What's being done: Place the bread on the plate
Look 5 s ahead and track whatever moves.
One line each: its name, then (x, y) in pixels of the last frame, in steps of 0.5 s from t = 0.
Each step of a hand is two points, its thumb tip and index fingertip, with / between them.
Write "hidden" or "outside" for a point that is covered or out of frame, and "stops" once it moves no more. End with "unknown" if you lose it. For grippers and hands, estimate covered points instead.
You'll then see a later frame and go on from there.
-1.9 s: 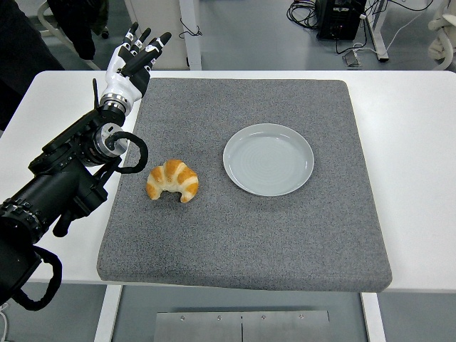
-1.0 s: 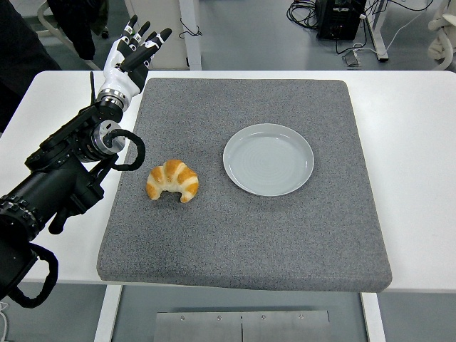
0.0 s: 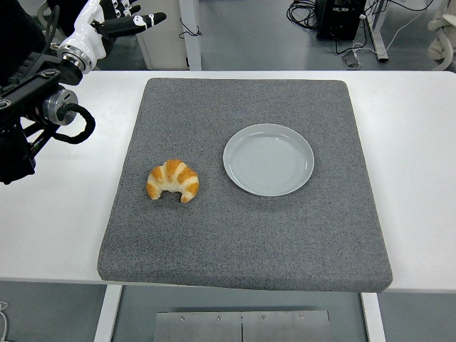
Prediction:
black and white robot hand: (165, 16)/(124, 0) (171, 34)/(135, 0) (190, 61)/(179, 0) (194, 112)/(202, 38) (183, 153)/(202, 80) (175, 184)/(198, 115) (169, 194)/(194, 130) (164, 200)/(189, 139) (175, 195)/(197, 139) (180, 195)/(200, 150) (180, 197)/(202, 164)

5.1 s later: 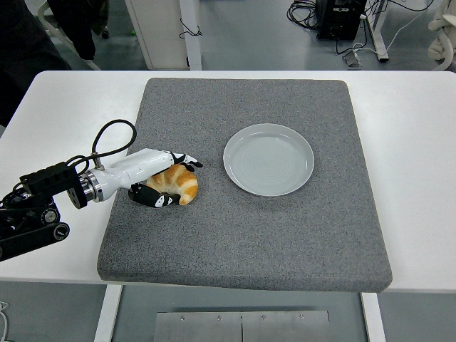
croissant: (172, 182) (171, 182) (166, 130) (166, 83) (177, 64) (208, 70) (241, 94) (256, 124) (261, 145) (259, 156) (258, 163)
black and white robot hand: (180, 197)/(202, 166) (179, 195)/(199, 171) (176, 144)/(193, 118) (176, 98)/(193, 69) (187, 79)/(205, 48) (217, 85)/(237, 56) (249, 108)/(270, 81) (264, 137)/(285, 113) (268, 157)/(289, 135) (267, 169)/(287, 147) (266, 175)/(287, 153)

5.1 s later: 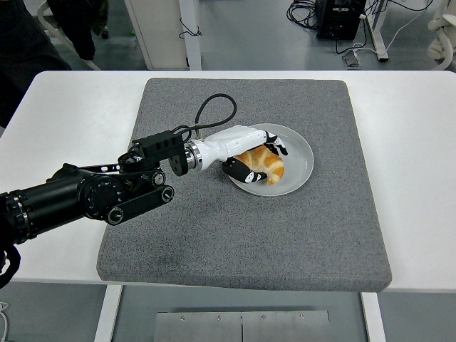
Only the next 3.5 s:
black and white robot hand: (266, 175)/(287, 154) (266, 179)/(293, 140) (264, 180)/(290, 120) (265, 142)/(277, 76) (256, 96)/(245, 32) (211, 61)/(182, 15) (169, 40)/(132, 17) (140, 32)/(106, 21)

